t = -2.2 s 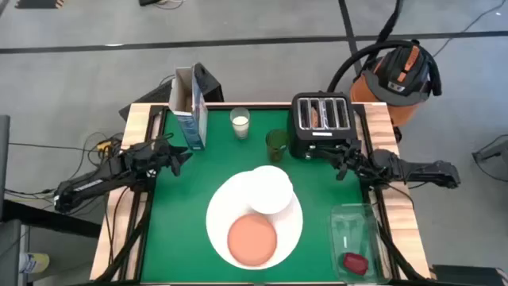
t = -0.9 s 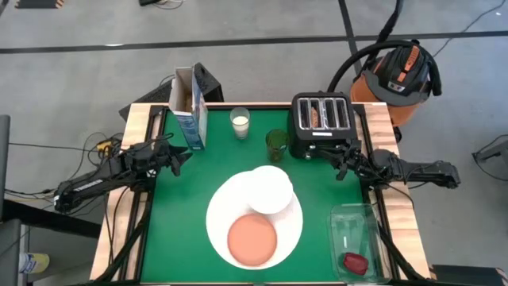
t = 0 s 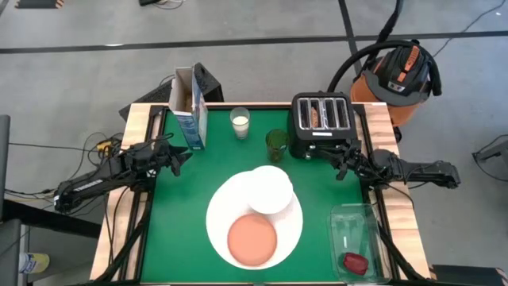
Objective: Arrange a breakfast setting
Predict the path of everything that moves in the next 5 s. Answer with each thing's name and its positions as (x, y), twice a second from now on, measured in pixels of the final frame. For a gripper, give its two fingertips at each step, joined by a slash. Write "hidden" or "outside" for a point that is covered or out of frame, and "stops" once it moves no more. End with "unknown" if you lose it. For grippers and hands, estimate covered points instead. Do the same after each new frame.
robot's left gripper: (189, 149)/(193, 154) (192, 147)/(194, 152) (186, 135)/(190, 139) (184, 136)/(191, 139) (187, 142)/(196, 145) (184, 146)/(197, 148) (186, 149)/(204, 151) (185, 148)/(204, 150) (184, 143)/(203, 145) (184, 140)/(202, 142) (181, 136)/(201, 139)

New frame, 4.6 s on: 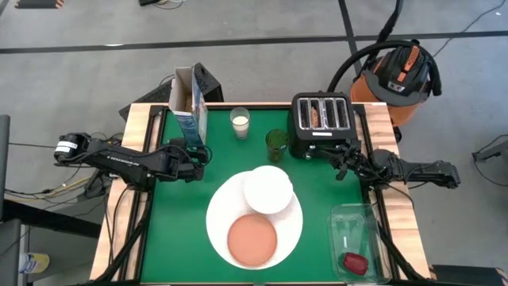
blue cereal box: (190, 110) (188, 109) (187, 109) (186, 107) (188, 105) (188, 104) (188, 103) (189, 101) (189, 99) (186, 100) (184, 106)
robot's left gripper: (184, 140)/(202, 142) (180, 135)/(200, 138) (180, 131)/(200, 132) (178, 125)/(198, 124) (183, 123)/(202, 124) (187, 123)/(198, 123) (187, 122)/(198, 123) (186, 121)/(197, 122) (187, 120)/(198, 122) (181, 120)/(191, 124) (177, 126)/(185, 132)

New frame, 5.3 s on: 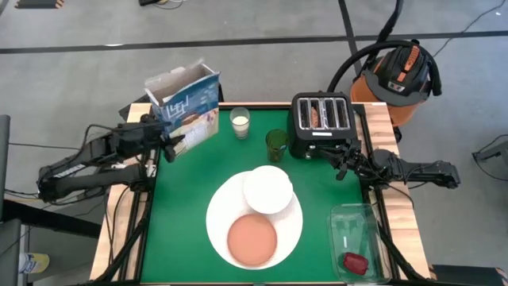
blue cereal box: (184, 106) (173, 105) (187, 107) (200, 110) (208, 123) (214, 137) (219, 150) (222, 156) (222, 153) (226, 151) (229, 150)
robot's left gripper: (177, 125)/(184, 133) (168, 121)/(173, 133) (169, 119)/(173, 133) (173, 113)/(175, 128) (182, 127)/(181, 141) (189, 133)/(187, 147) (199, 133)/(195, 146) (204, 137)/(198, 147) (205, 131)/(198, 139) (213, 134)/(205, 140) (216, 133)/(207, 138)

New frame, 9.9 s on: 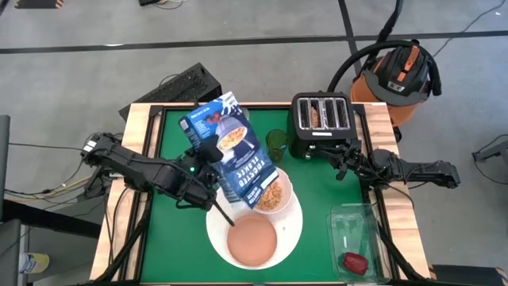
blue cereal box: (229, 149) (230, 148) (232, 150) (231, 154) (226, 155) (218, 150) (208, 129) (191, 106) (177, 94) (178, 105) (180, 124)
robot's left gripper: (216, 134)/(208, 138) (218, 134)/(210, 138) (217, 136)/(210, 142) (210, 138)/(208, 148) (201, 140)/(201, 153) (193, 142)/(195, 156) (181, 130)/(186, 144) (168, 117)/(175, 129) (160, 109)/(169, 118) (170, 125)/(180, 129) (171, 132)/(180, 135)

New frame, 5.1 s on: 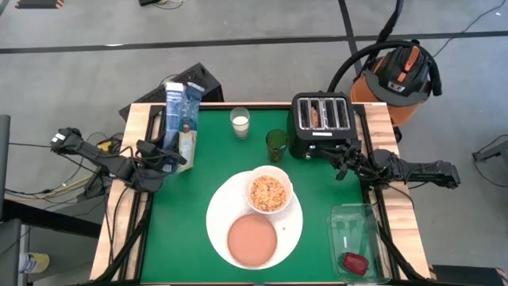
blue cereal box: (180, 128) (181, 131) (183, 133) (184, 133) (184, 132) (185, 131) (187, 129) (190, 124) (192, 113) (194, 102) (195, 96)
robot's left gripper: (172, 133)/(181, 135) (179, 143)/(185, 146) (180, 146)/(186, 150) (180, 145)/(185, 149) (181, 146)/(185, 149) (181, 142)/(183, 144) (179, 138)/(180, 139) (178, 134)/(179, 134) (177, 129)/(178, 129) (181, 115)/(182, 116) (185, 103)/(186, 103)

